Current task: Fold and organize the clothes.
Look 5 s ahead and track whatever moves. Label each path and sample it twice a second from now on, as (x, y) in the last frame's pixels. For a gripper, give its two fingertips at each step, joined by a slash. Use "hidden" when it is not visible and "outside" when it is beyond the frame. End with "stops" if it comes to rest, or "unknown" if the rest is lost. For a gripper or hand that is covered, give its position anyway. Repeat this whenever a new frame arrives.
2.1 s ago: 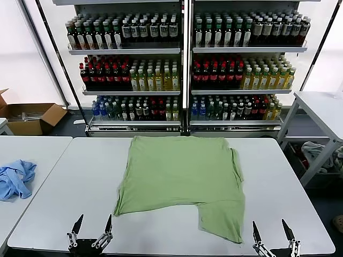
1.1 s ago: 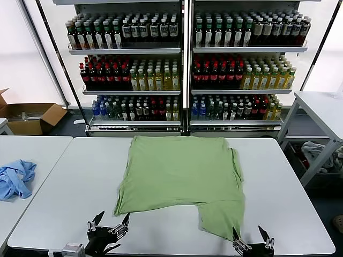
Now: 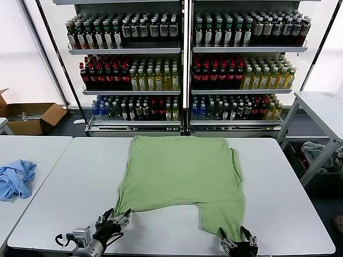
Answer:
green polo shirt: (184, 176) (184, 176) (184, 175) (185, 170) (185, 163) (184, 161) stops
robot's left gripper: (114, 210)/(131, 210) (122, 214)/(127, 214) (122, 208)/(123, 208) (126, 186)/(127, 186) (131, 165)/(132, 165) (129, 159)/(130, 159) (130, 160)/(131, 160) (130, 159)/(133, 159) (122, 152)/(137, 154) (121, 150)/(142, 152) (119, 154)/(140, 157)
robot's right gripper: (239, 230)/(221, 231) (232, 230)/(228, 230) (242, 215)/(241, 215) (250, 189)/(249, 190) (242, 173)/(240, 174) (230, 158)/(228, 159) (227, 151)/(225, 152) (230, 150)/(225, 152) (237, 143)/(221, 146) (237, 146)/(219, 147) (249, 151)/(230, 152)

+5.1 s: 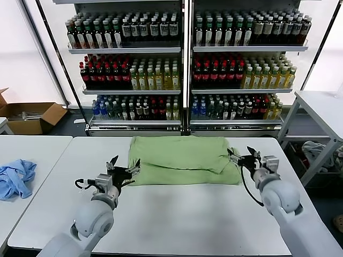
green polo shirt: (183, 161) (183, 161) (183, 161) (183, 161) (183, 161) (183, 163) (183, 168) (184, 183) (184, 196) (184, 205) (184, 205)
robot's left gripper: (119, 157)/(139, 160) (116, 171)/(136, 173) (117, 179)/(136, 179) (124, 180)/(139, 180) (131, 182)/(140, 182) (134, 178)/(135, 178) (129, 182)/(130, 183) (123, 210)/(124, 210) (116, 234)/(117, 235) (113, 240)/(115, 241) (97, 223)/(116, 225)
robot's right gripper: (254, 156)/(234, 158) (261, 179)/(240, 181) (255, 179)/(235, 182) (245, 176)/(226, 180) (234, 174)/(225, 175) (233, 176)/(231, 177) (236, 178)/(235, 179) (243, 198)/(241, 199) (246, 222)/(243, 223) (257, 232)/(240, 236) (273, 215)/(246, 219)

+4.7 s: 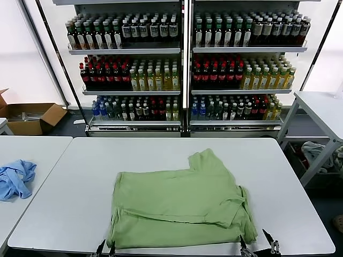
green polo shirt: (184, 205) (184, 205) (184, 205) (184, 205) (184, 205) (184, 205) (184, 205) (184, 205) (183, 206) (182, 207) (181, 213)
robot's left gripper: (105, 239)/(114, 240) (102, 201)/(127, 204) (118, 174)/(140, 177) (122, 169)/(142, 172) (117, 170)/(136, 172) (112, 173)/(130, 174) (117, 175)/(128, 176) (127, 176)/(129, 176) (125, 164)/(126, 165) (119, 167)/(120, 167) (121, 189)/(123, 189)
robot's right gripper: (266, 231)/(241, 237) (270, 192)/(245, 197) (240, 156)/(221, 161) (226, 143)/(209, 148) (221, 144)/(205, 150) (219, 147)/(204, 152) (212, 154)/(204, 157) (209, 158)/(208, 159) (212, 151)/(211, 152) (214, 160)/(213, 161) (217, 183)/(216, 184)

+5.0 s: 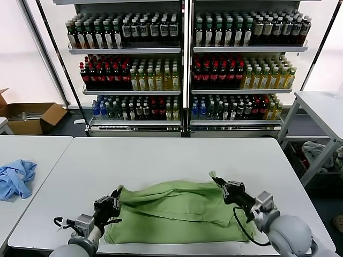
green polo shirt: (181, 213) (182, 217) (183, 218) (183, 218) (183, 218) (183, 218) (183, 218) (183, 218) (184, 218) (172, 216) (134, 208)
robot's left gripper: (121, 188)/(122, 188) (119, 193)/(120, 193) (118, 201)/(119, 201) (118, 205)/(120, 206) (106, 196)/(121, 201) (104, 197)/(128, 202) (104, 206)/(127, 206) (103, 214)/(125, 212) (114, 215)/(124, 214) (118, 204)/(119, 204) (58, 183)/(60, 182)
robot's right gripper: (216, 182)/(215, 183) (235, 193)/(233, 194) (241, 204)/(240, 205) (246, 206)/(243, 208) (268, 197)/(251, 200) (278, 191)/(252, 194) (288, 199)/(262, 201) (303, 203)/(276, 202) (310, 199)/(282, 198) (308, 194)/(280, 192) (302, 187)/(275, 186)

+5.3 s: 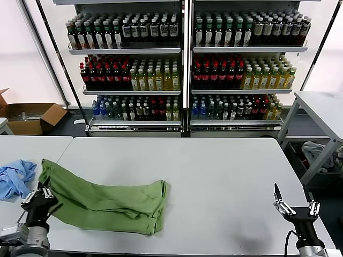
green polo shirt: (104, 203) (122, 206) (130, 207) (134, 207) (136, 208) (139, 208) (141, 209) (142, 209) (126, 203) (85, 185) (75, 179)
robot's left gripper: (49, 175)/(51, 174) (110, 182)/(112, 181) (141, 191)/(142, 192) (160, 198)/(161, 199) (160, 200)/(171, 204) (113, 182)/(137, 185) (97, 199)/(119, 199) (107, 207)/(122, 205) (118, 202)/(122, 202) (75, 171)/(77, 171) (76, 165)/(78, 165)
robot's right gripper: (302, 187)/(274, 185) (302, 187)/(275, 185) (300, 186)/(273, 184) (299, 187)/(272, 186) (295, 186)/(268, 185) (294, 184)/(267, 184) (294, 185)/(268, 185) (294, 187)/(268, 187) (293, 185)/(266, 184) (290, 179)/(264, 178) (290, 176)/(264, 176)

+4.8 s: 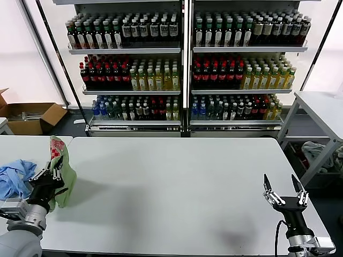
green polo shirt: (61, 175) (96, 185) (123, 189) (134, 189) (134, 189) (134, 189) (137, 189) (150, 187) (162, 186) (178, 184) (193, 183)
robot's left gripper: (61, 157)/(63, 157) (117, 181)/(119, 182) (151, 177)/(156, 179) (144, 157)/(164, 166) (108, 160)/(133, 168) (97, 165)/(123, 172) (96, 167)/(122, 174) (97, 169)/(123, 176) (96, 170)/(123, 177) (98, 170)/(124, 177) (99, 171)/(126, 178)
robot's right gripper: (290, 177)/(264, 176) (290, 176)/(264, 175) (287, 175)/(261, 174) (270, 173)/(246, 174) (210, 175)/(189, 178) (183, 181)/(163, 185) (171, 183)/(156, 185) (162, 184)/(158, 185) (184, 179)/(182, 179) (225, 176)/(219, 177) (251, 162)/(232, 166)

